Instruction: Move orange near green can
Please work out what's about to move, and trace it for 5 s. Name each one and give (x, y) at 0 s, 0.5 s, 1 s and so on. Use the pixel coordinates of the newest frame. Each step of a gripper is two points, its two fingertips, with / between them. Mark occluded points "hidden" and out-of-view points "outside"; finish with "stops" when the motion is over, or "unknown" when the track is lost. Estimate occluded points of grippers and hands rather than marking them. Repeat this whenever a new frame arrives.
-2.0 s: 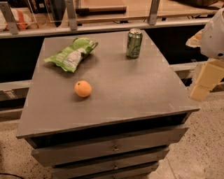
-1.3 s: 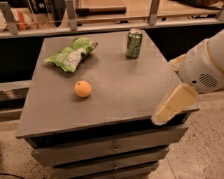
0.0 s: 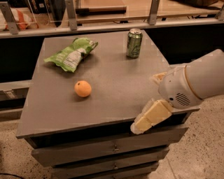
robot gripper: (134, 130)/(151, 78) (129, 124)/(144, 75) (123, 117)/(137, 71) (119, 118)/(135, 72) (116, 116)/(133, 70) (107, 114)/(126, 69) (99, 108)/(119, 68) (92, 109)/(113, 69) (85, 110)/(107, 70) (81, 105)/(102, 71) (82, 99)/(100, 72)

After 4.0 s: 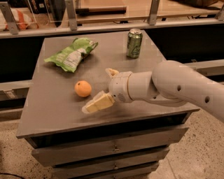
orange: (83, 89) (83, 89) (86, 87) (90, 84) (95, 81) (109, 76) (122, 70) (133, 63) (136, 60) stops
robot gripper: (85, 110)/(107, 70) (81, 105)/(102, 71) (82, 99)/(100, 72) (87, 94)/(99, 74) (91, 88)/(98, 75) (104, 83)/(114, 70) (116, 76)/(128, 65) (127, 69)/(141, 59) (130, 65)/(144, 57) (130, 64)/(143, 56) (129, 64)/(142, 57)

